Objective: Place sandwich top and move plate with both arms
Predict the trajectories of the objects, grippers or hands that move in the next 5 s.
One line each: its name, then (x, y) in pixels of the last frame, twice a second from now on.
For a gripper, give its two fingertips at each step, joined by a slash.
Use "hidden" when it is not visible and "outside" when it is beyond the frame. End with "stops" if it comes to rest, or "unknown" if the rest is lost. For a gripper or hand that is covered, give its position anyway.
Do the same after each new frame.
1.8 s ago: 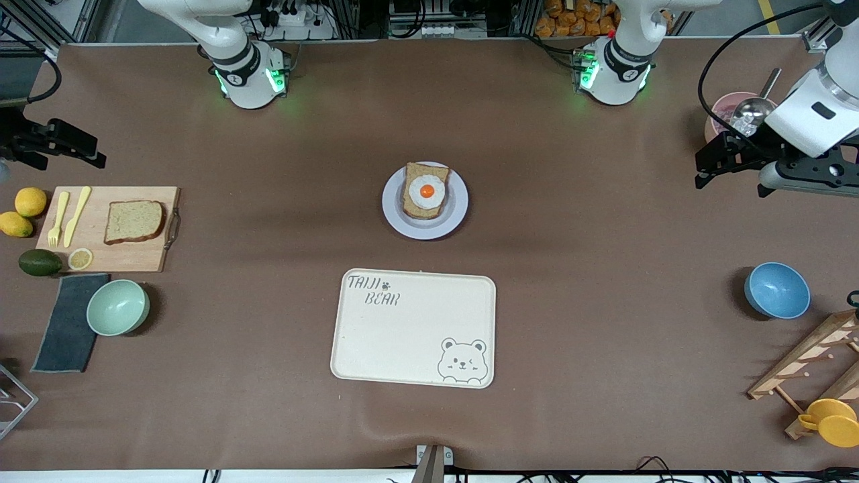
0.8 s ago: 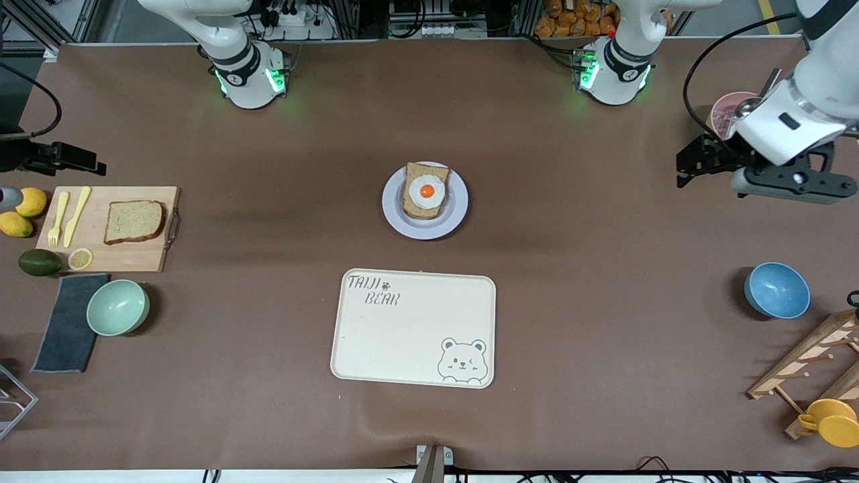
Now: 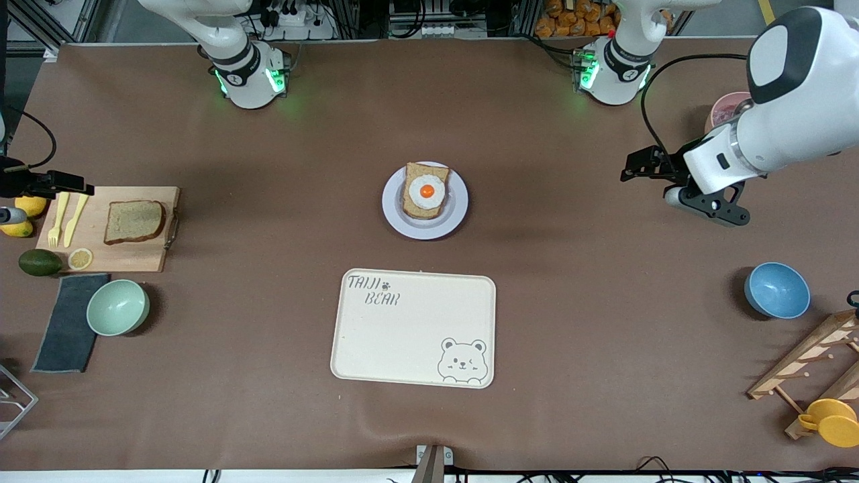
plain bread slice: (134, 221) (134, 221) (134, 221) (134, 221) (135, 221) (143, 221) (156, 221) (195, 220) (262, 217) (321, 207) (375, 193)
robot's left gripper: (624, 178)/(663, 193) (610, 186)/(643, 204) (595, 183)/(625, 203) (584, 186)/(614, 206) (579, 188)/(609, 208) (555, 195)/(580, 214) (528, 193)/(553, 212) (519, 203)/(543, 219) (513, 204)/(537, 221) stops
robot's right gripper: (56, 195)/(91, 191) (69, 208)/(98, 203) (96, 221)/(116, 215) (104, 228)/(120, 223) (111, 228)/(114, 227) (119, 231)/(121, 230) (133, 227)/(135, 227) (171, 227)/(173, 226) (237, 226)/(240, 225) (292, 219)/(295, 218) (353, 197)/(356, 197)

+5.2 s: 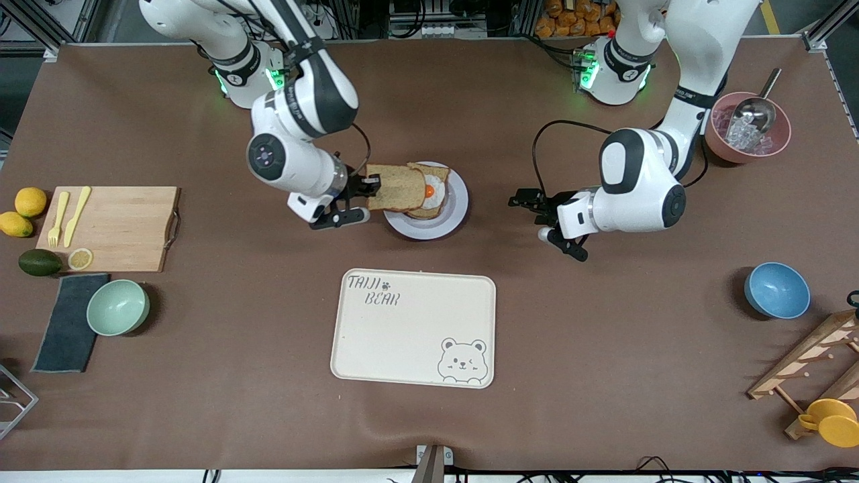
plain bread slice: (396, 188) (419, 189) (422, 191) (424, 192) (425, 193) (425, 193) (425, 193) (423, 195) (420, 197) (417, 199) (416, 207)
robot's left gripper: (510, 203)/(534, 219) (508, 201)/(532, 217) (495, 200)/(520, 216) (473, 201)/(497, 213) (457, 200)/(480, 209) (446, 195)/(467, 204) (448, 199)/(467, 207) (451, 197)/(467, 205) (458, 200)/(460, 201) (451, 199)/(453, 200) (452, 207)/(452, 208)
robot's right gripper: (371, 192)/(374, 191) (394, 189)/(397, 188) (395, 192)/(411, 191) (347, 202)/(379, 204) (271, 196)/(307, 202) (217, 188)/(252, 195) (158, 191)/(194, 195) (99, 152)/(141, 152) (52, 131)/(98, 132) (29, 117)/(84, 117) (29, 134)/(84, 135)

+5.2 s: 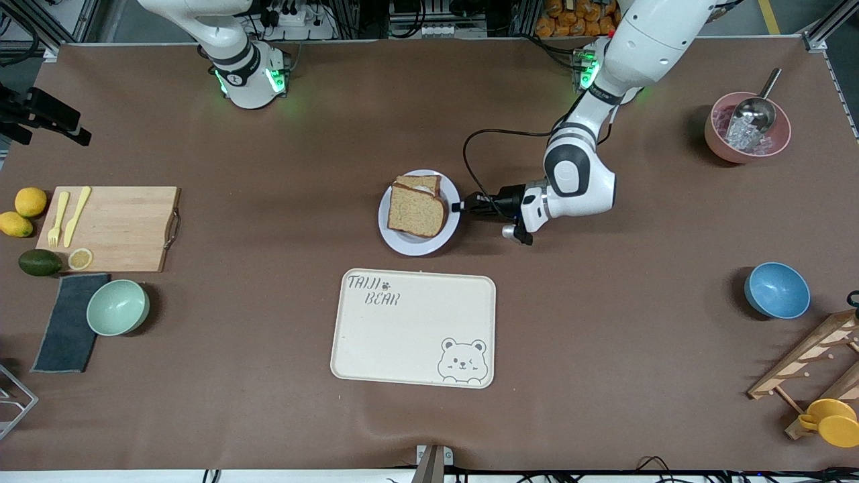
plain bread slice: (416, 211) (413, 236) (411, 271) (411, 299) (414, 316) (417, 323) stops
round white plate: (419, 212) (414, 235) (411, 269) (411, 297) (414, 313) (417, 320) stops
bread slice with egg topping: (419, 201) (412, 223) (406, 255) (405, 282) (408, 299) (411, 305) stops
fried egg: (420, 203) (414, 224) (410, 256) (409, 283) (412, 300) (415, 307) stops
robot's left gripper: (452, 209)/(453, 209) (455, 225)/(455, 225) (450, 253)/(450, 253) (450, 281)/(450, 282) (452, 296)/(452, 296) (449, 301)/(450, 302) (456, 305)/(462, 314) (463, 310)/(474, 314) (486, 316)/(504, 318) (528, 334)/(551, 339) (559, 338)/(583, 348)

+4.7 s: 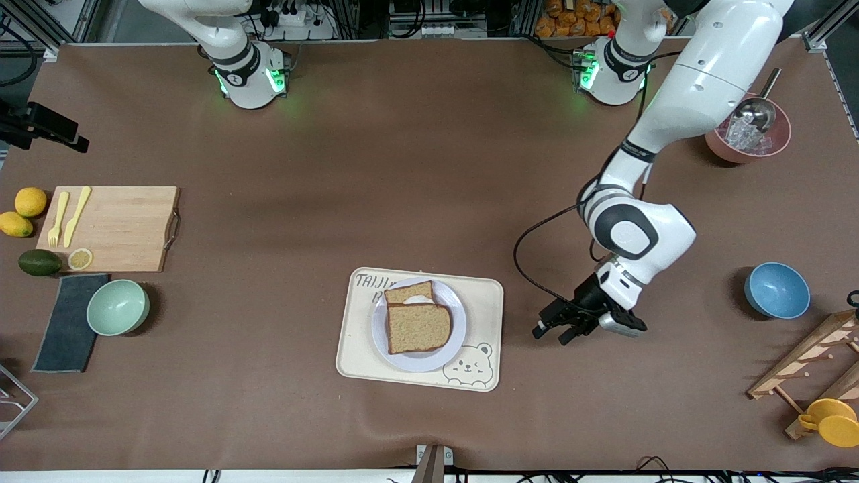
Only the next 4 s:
robot's left gripper: (537, 337)/(561, 343) (566, 336)/(591, 346) (590, 326)/(619, 338) (612, 301)/(645, 314) (655, 264)/(700, 275) (654, 224)/(704, 229) (666, 194)/(719, 198) (667, 177)/(721, 181) (673, 161)/(728, 166)
robot's right gripper: (32, 144)/(85, 147) (30, 146)/(83, 149) (26, 150)/(79, 153) (30, 154)/(82, 157) (31, 157)/(84, 160) (26, 173)/(79, 176) (34, 190)/(88, 192) stops

